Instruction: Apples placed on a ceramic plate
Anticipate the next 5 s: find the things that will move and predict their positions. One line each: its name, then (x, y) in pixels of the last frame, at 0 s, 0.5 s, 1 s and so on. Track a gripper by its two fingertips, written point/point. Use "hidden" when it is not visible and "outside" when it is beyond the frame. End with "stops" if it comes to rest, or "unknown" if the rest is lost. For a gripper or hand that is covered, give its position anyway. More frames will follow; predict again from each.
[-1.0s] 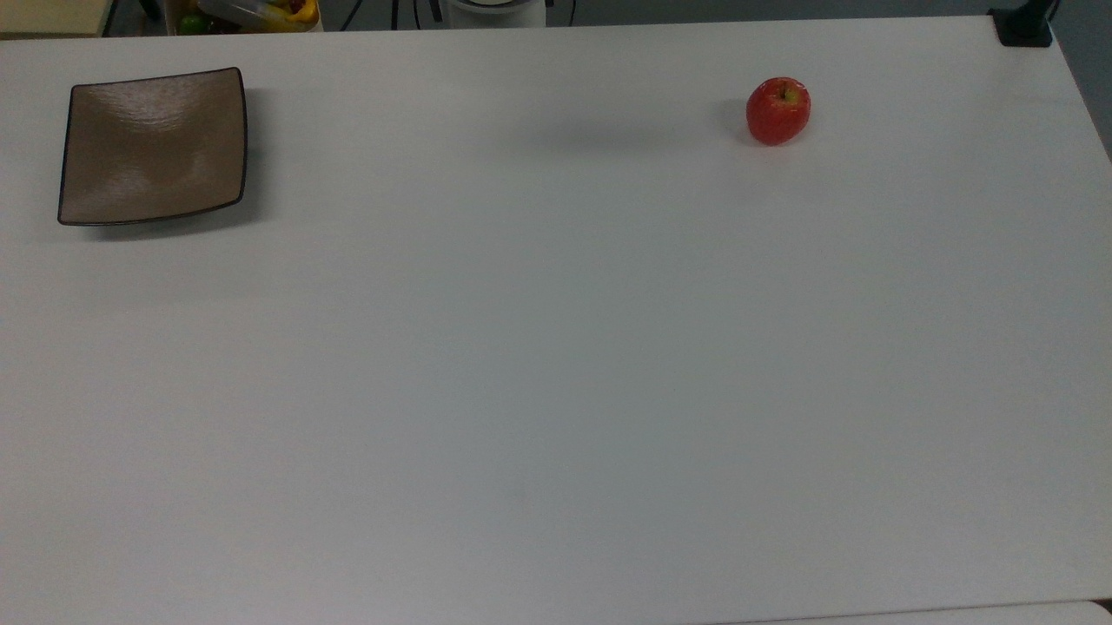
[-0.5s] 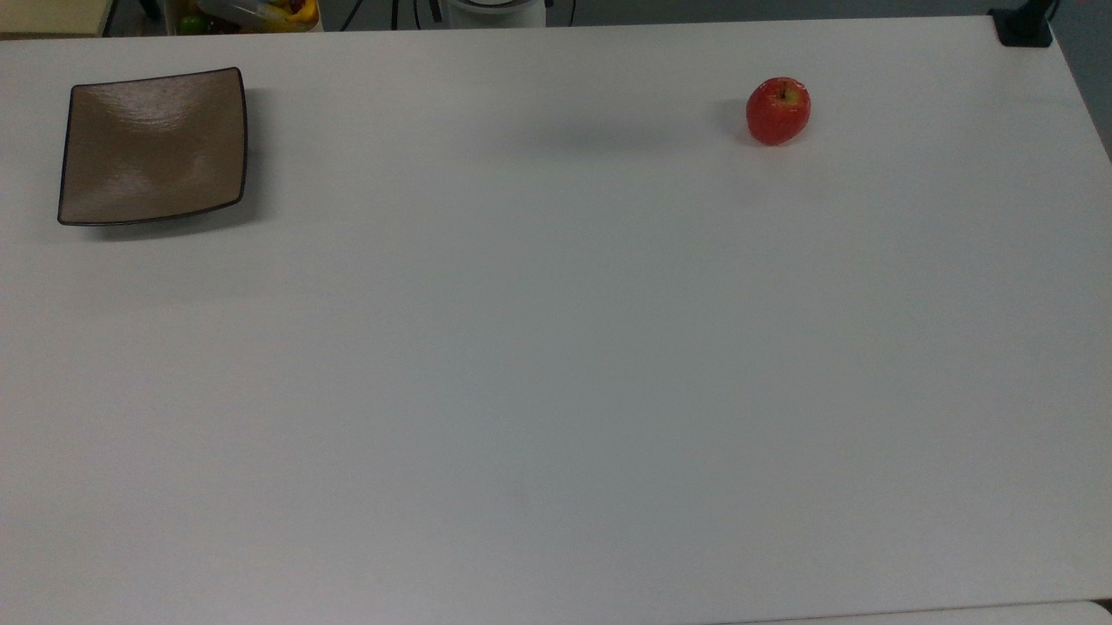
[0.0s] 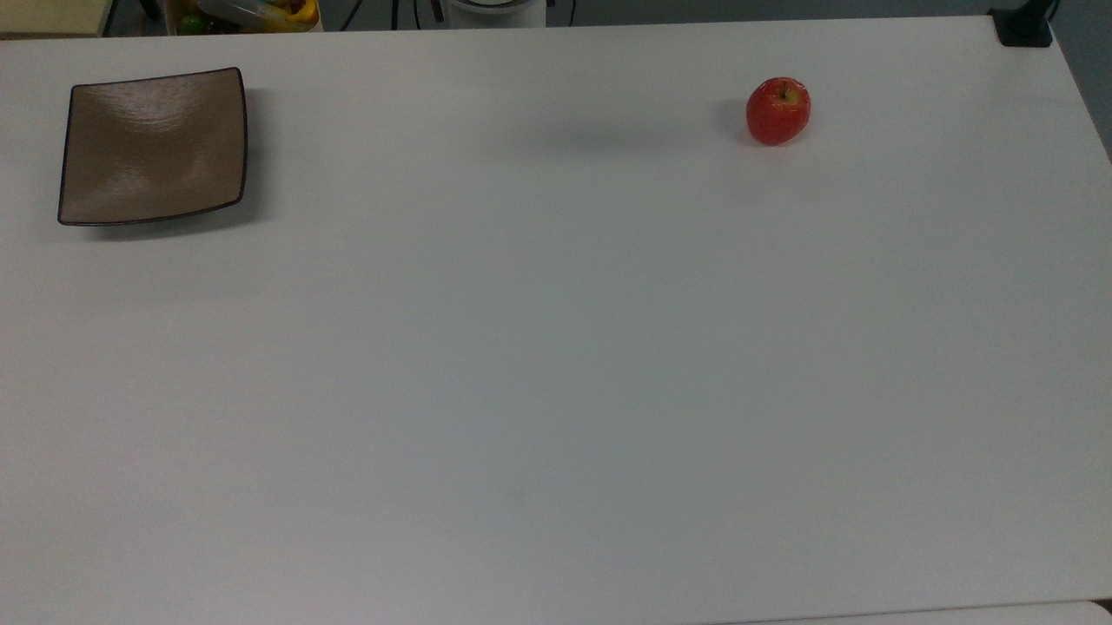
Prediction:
red apple: (778, 111) (778, 111) (778, 111) (778, 111) (778, 111) (778, 111) (778, 111) (778, 113) (773, 116) (772, 94) (731, 51)
black two-finger gripper: (440, 19)/(553, 5) (473, 21)/(584, 2) outside outside (764, 54)/(836, 19) (762, 84)/(822, 49) (752, 112)/(807, 77) (750, 125)/(797, 90) (749, 128)/(794, 94) (743, 105)/(798, 68) (695, 57)/(764, 24)

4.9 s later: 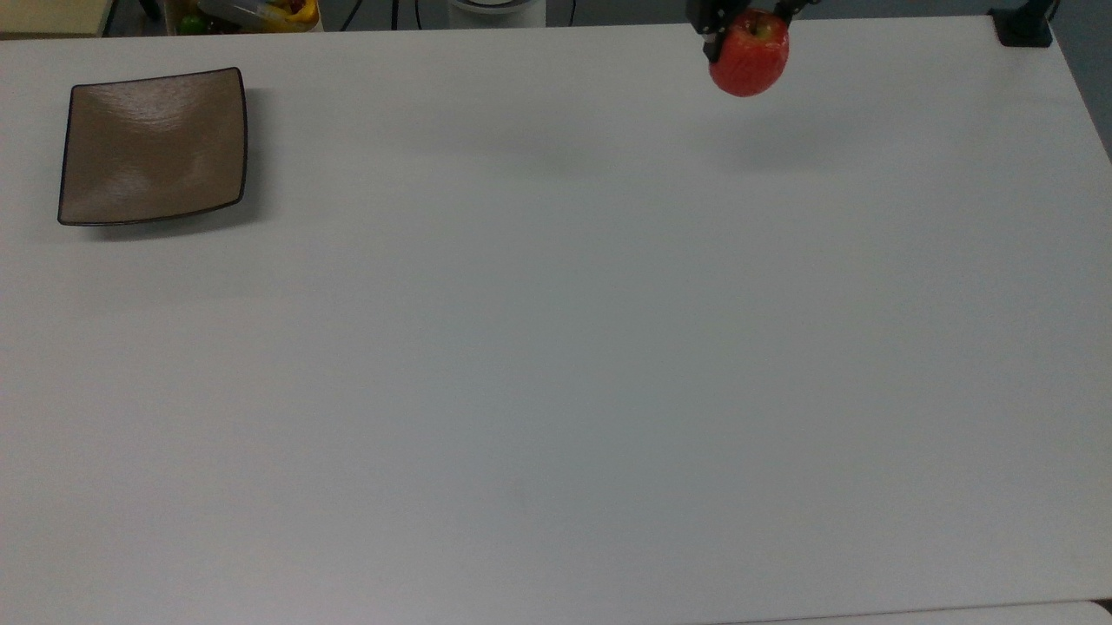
red apple: (749, 54) (611, 28) (431, 36) (271, 77) (178, 116) (162, 148) stops
black two-finger gripper: (712, 61)/(780, 26) (571, 28)/(652, 8) (388, 36)/(475, 24) (230, 78)/(314, 68) (139, 120)/(217, 109) (126, 152)/(196, 140) (124, 161)/(203, 148) (119, 159)/(205, 146) (82, 125)/(181, 118) (120, 49)/(232, 55) outside

